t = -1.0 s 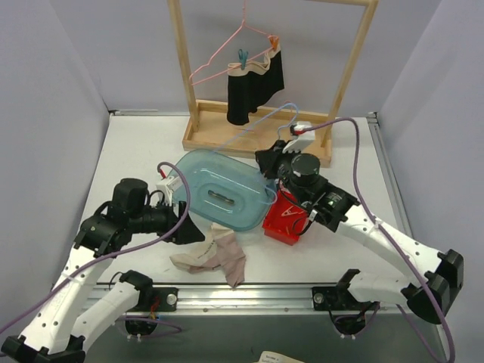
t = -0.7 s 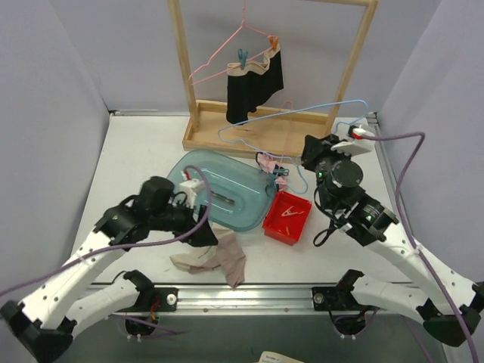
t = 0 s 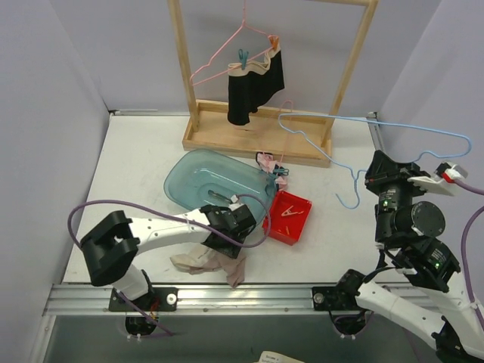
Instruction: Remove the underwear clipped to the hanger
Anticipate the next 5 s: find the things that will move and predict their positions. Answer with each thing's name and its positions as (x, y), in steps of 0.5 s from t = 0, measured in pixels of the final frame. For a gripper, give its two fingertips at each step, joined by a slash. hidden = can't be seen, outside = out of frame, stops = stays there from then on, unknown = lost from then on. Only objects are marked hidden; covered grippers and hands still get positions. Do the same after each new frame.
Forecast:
light blue wire hanger: (369, 148) (370, 152) (372, 154) (370, 155) (367, 157) (355, 158) (340, 158) (303, 161) (282, 165) (271, 170) (275, 176)
pink and beige underwear: (214, 257) (224, 249) (232, 183) (212, 180) (219, 184) (221, 186) (219, 186) stops
robot's left gripper: (212, 246)/(231, 255) (231, 262)/(231, 262) (213, 159)/(213, 159) (204, 172)/(217, 173) (193, 196)/(212, 196) (195, 212)/(196, 212) (186, 216)/(198, 214) (203, 190)/(228, 208) (181, 192)/(201, 212) (195, 199)/(201, 215) (201, 199)/(204, 214)
robot's right gripper: (377, 150)/(379, 152) (379, 154)/(381, 155) (382, 155)/(385, 157) (380, 156)/(383, 158) (377, 158)/(379, 159) (373, 161)/(376, 162) (361, 162)/(364, 163) (303, 157)/(305, 158) (288, 157)/(290, 159) (282, 173)/(284, 174) (288, 178)/(290, 179)

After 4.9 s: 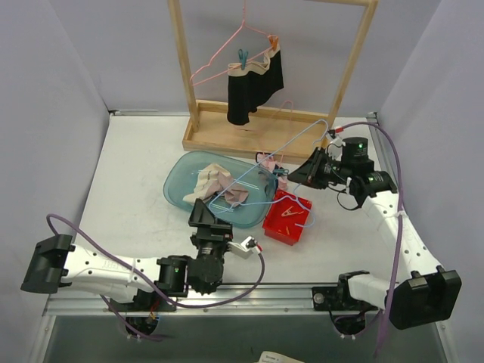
light blue wire hanger: (275, 175) (276, 184) (282, 185) (291, 167) (305, 154) (254, 116) (168, 80) (133, 63) (135, 56) (179, 90) (165, 116)
robot's left gripper: (200, 199)/(203, 214) (209, 202)/(209, 206) (213, 198)/(213, 198) (219, 196)/(219, 196) (237, 196)/(237, 196) (193, 178)/(193, 178) (146, 165)/(146, 165) (137, 159)/(137, 159) (143, 144)/(143, 144) (79, 115)/(79, 115) (77, 138)/(77, 138)
robot's right gripper: (289, 177)/(290, 178) (284, 189)/(285, 190) (283, 172)/(299, 181) (326, 133)/(347, 146) (350, 132)/(374, 147) (337, 136)/(362, 146) (318, 139)/(342, 145) (301, 146)/(323, 148) (299, 146)/(320, 147) (299, 147)/(320, 147) (315, 148)/(342, 144)

